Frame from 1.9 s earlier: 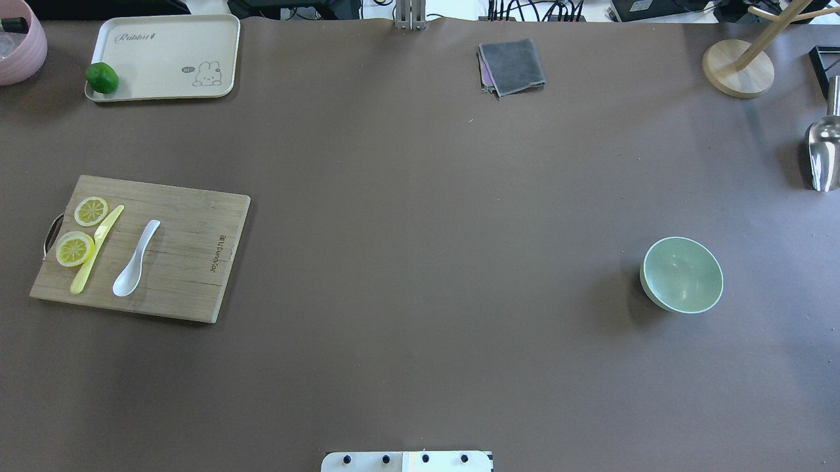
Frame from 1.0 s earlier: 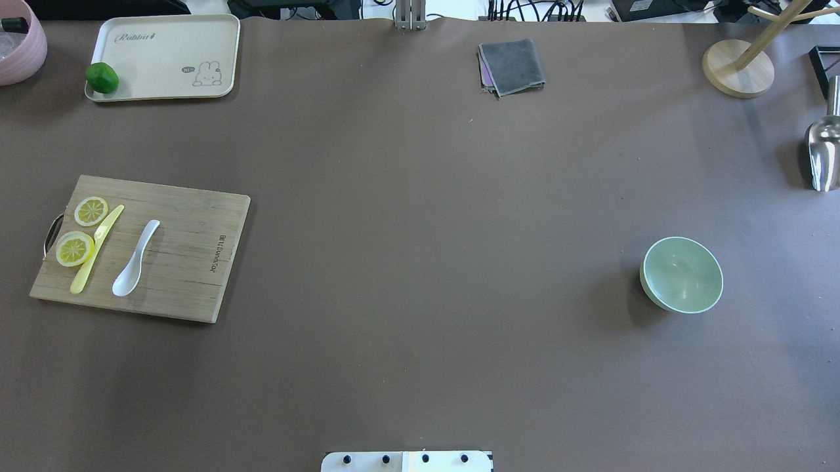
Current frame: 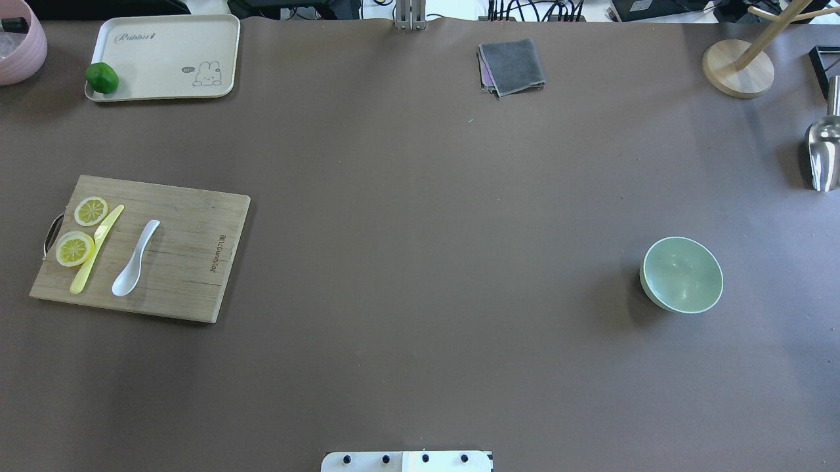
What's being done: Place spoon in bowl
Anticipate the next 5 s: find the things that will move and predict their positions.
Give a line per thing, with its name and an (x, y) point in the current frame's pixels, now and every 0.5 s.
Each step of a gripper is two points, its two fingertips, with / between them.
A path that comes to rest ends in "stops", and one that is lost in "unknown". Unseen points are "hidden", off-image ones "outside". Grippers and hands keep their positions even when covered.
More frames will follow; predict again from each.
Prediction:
light green bowl: (681, 275) (681, 275) (681, 275) (681, 275) (681, 275) (681, 275) (681, 275) (671, 268) (632, 248) (539, 232) (462, 239)
robot's left gripper: outside outside outside outside outside/(25, 155) outside/(36, 160) (1, 156)/(44, 166) (1, 156)/(44, 166) (25, 150)/(67, 159) (130, 170)/(173, 180) (138, 179)/(181, 193)
robot's right gripper: outside outside outside (787, 192)/(833, 187) (718, 233)/(760, 221) (694, 255)/(732, 245) (693, 265)/(718, 258) (694, 262)/(695, 262) (653, 251)/(655, 251) (565, 233)/(567, 233) (491, 241)/(493, 242)

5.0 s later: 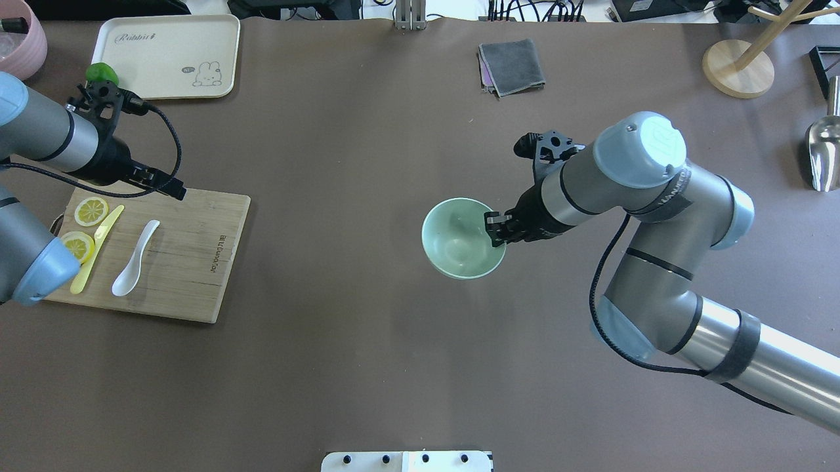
light green bowl: (463, 239) (431, 237) (408, 227) stops
white soup spoon: (135, 261) (135, 261) (135, 261) (135, 261) (135, 261) (135, 261) (135, 261) (135, 261) (135, 261) (178, 248) (239, 231)
robot's left gripper: (139, 179)/(181, 193) (135, 182)/(176, 198) (133, 184)/(174, 199) (131, 187)/(172, 202) (120, 200)/(162, 212) (125, 218)/(167, 228) (116, 233)/(153, 242) (125, 239)/(158, 247) (142, 243)/(150, 245) (147, 240)/(155, 242) (208, 204)/(217, 205)
robot's right gripper: (494, 241)/(496, 241) (462, 239)/(464, 239) (440, 230)/(443, 230) (434, 225)/(436, 225) (411, 223)/(443, 224) (406, 204)/(454, 206) (413, 196)/(461, 198) (418, 196)/(466, 198) (454, 183)/(501, 184) (614, 152)/(660, 152) (760, 157)/(810, 154)

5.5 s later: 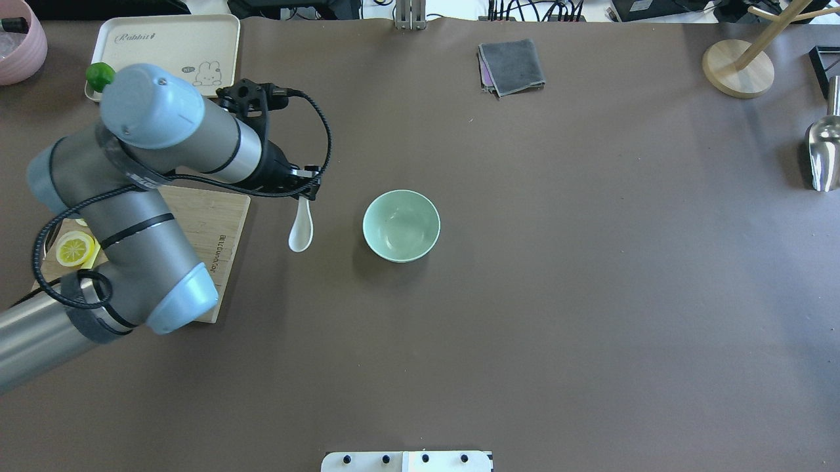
white soup spoon: (303, 212) (359, 199) (392, 205) (402, 211) stops
robot's left gripper: (302, 193)/(311, 193) (367, 182)/(376, 182) (388, 190)/(396, 190) (383, 200)/(414, 197) (303, 143)/(358, 148) (95, 76)/(151, 92) outside outside outside outside outside

